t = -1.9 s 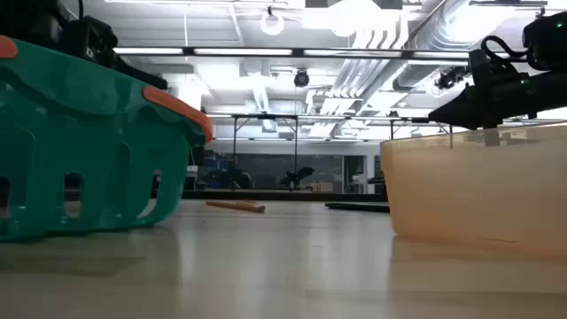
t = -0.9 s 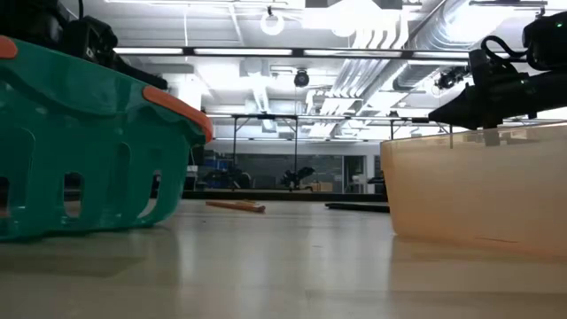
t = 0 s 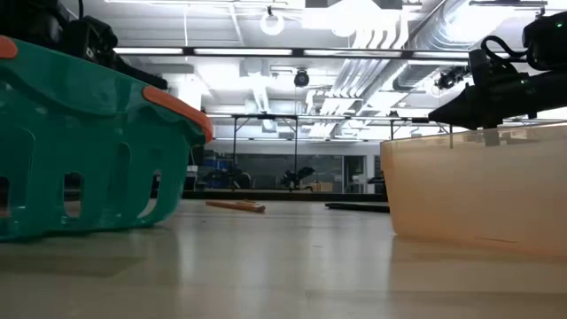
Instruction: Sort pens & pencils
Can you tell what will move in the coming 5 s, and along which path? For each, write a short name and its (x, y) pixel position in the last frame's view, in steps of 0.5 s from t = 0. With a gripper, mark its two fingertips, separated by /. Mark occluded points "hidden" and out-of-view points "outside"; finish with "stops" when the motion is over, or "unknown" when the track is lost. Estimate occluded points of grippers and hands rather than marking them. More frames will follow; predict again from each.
robot's left gripper: (168, 85)/(168, 85) (169, 76)/(169, 76) (168, 59)/(168, 59) (165, 45)/(165, 45) (182, 86)/(182, 86) (217, 124)/(218, 123) (217, 165)/(222, 163) (233, 164)/(232, 167) (235, 179)/(233, 183) (238, 186)/(234, 190) (237, 200)/(233, 204)

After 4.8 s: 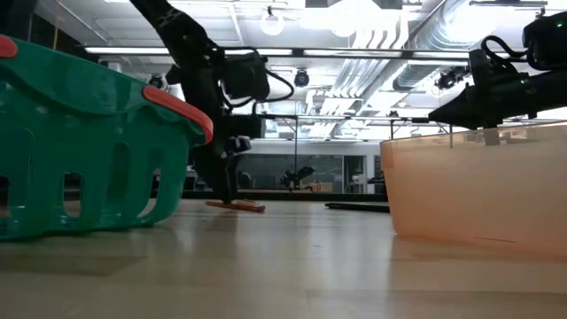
orange pencil: (235, 206) (230, 204) (225, 203) (225, 188) (221, 154) (199, 106) (153, 80) (97, 74) (53, 69) hidden (22, 164)
robot's left gripper: (237, 195)/(233, 200) (235, 202)/(232, 205) (230, 204)/(230, 204) (232, 186)/(231, 186) (226, 158)/(226, 158) (203, 108)/(203, 108) (166, 61)/(166, 61) (143, 48)/(143, 48) (86, 94)/(86, 94) (80, 137)/(80, 137) (67, 171)/(67, 171)

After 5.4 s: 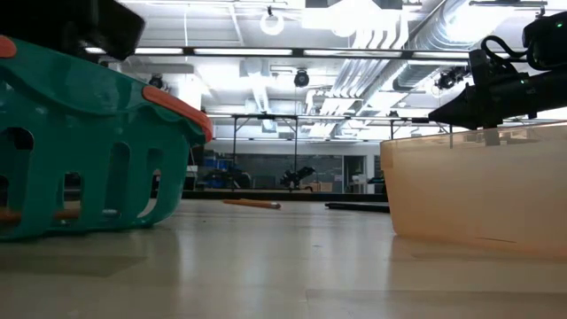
robot's left gripper: (60, 163)/(67, 165) (148, 116)/(158, 117) (213, 134)/(225, 134) (242, 153)/(253, 153) (254, 171)/(260, 173) (251, 174)/(246, 179) (251, 186)/(245, 193) (252, 190)/(245, 196) (253, 194)/(246, 200) (250, 198)/(244, 204) (263, 196)/(260, 200)

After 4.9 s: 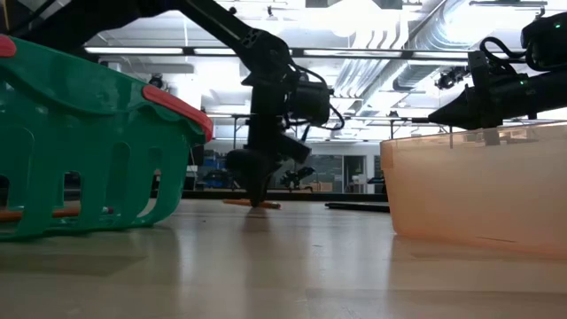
orange pencil: (252, 204) (252, 204) (247, 204) (242, 194) (239, 145) (226, 84) (168, 62) (122, 65) (82, 99) (43, 140) (32, 194)
orange pencil: (260, 203) (277, 202) (289, 202) (297, 202) stops
green basket with orange handles: (84, 144) (84, 144) (84, 144) (84, 144) (84, 144) (84, 144) (84, 144) (84, 144) (81, 144) (78, 144) (72, 144)
robot's left gripper: (259, 196)/(256, 200) (260, 199)/(258, 202) (260, 201)/(260, 202) (262, 197)/(262, 197) (261, 153)/(261, 153) (258, 86)/(258, 85) (216, 68)/(216, 68) (182, 77)/(182, 77) (123, 118)/(123, 118) (97, 159)/(97, 159) (81, 164)/(84, 166)

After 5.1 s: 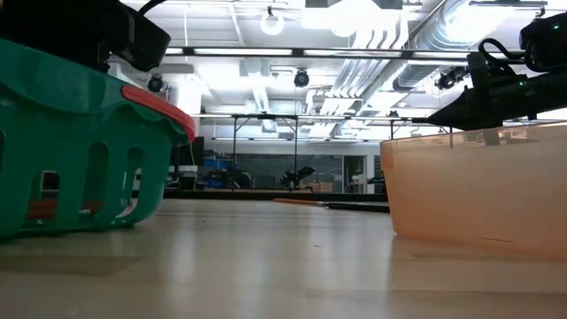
robot's left gripper: (79, 164)/(84, 166) (106, 109)/(113, 110) (207, 105)/(213, 107) (233, 115)/(233, 117) (257, 115)/(257, 115) (260, 89)/(260, 89) (258, 62)/(258, 62) (243, 46)/(243, 46) (216, 46)/(216, 46) (206, 62)/(206, 61) (206, 62)/(206, 61)
robot's right gripper: (429, 121)/(429, 121) (429, 121)/(429, 121) (429, 121)/(429, 121) (429, 121)/(429, 121) (428, 120)/(429, 120) (421, 100)/(421, 101) (407, 112)/(407, 113) (380, 125)/(380, 125) (376, 159)/(377, 160) (386, 174)/(389, 175) (389, 188)/(397, 188)

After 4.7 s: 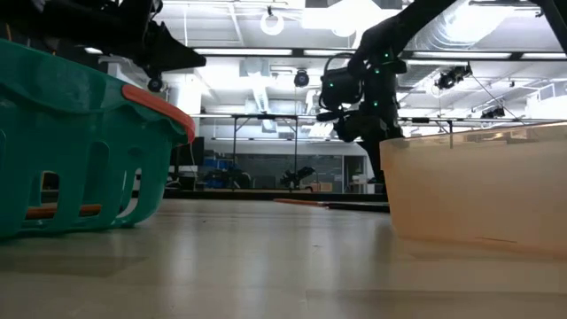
black pen: (390, 206) (390, 206) (390, 206) (390, 206) (388, 152) (405, 108) (487, 92) hidden hidden hidden hidden
robot's right gripper: (381, 181)/(385, 182) (392, 196)/(400, 195) (403, 209)/(410, 208) (410, 208)/(411, 207) (385, 148)/(385, 148) (406, 110)/(406, 111) (482, 100)/(482, 100) outside (551, 220)/(556, 221) (446, 125)/(451, 129) (393, 152)/(398, 154)

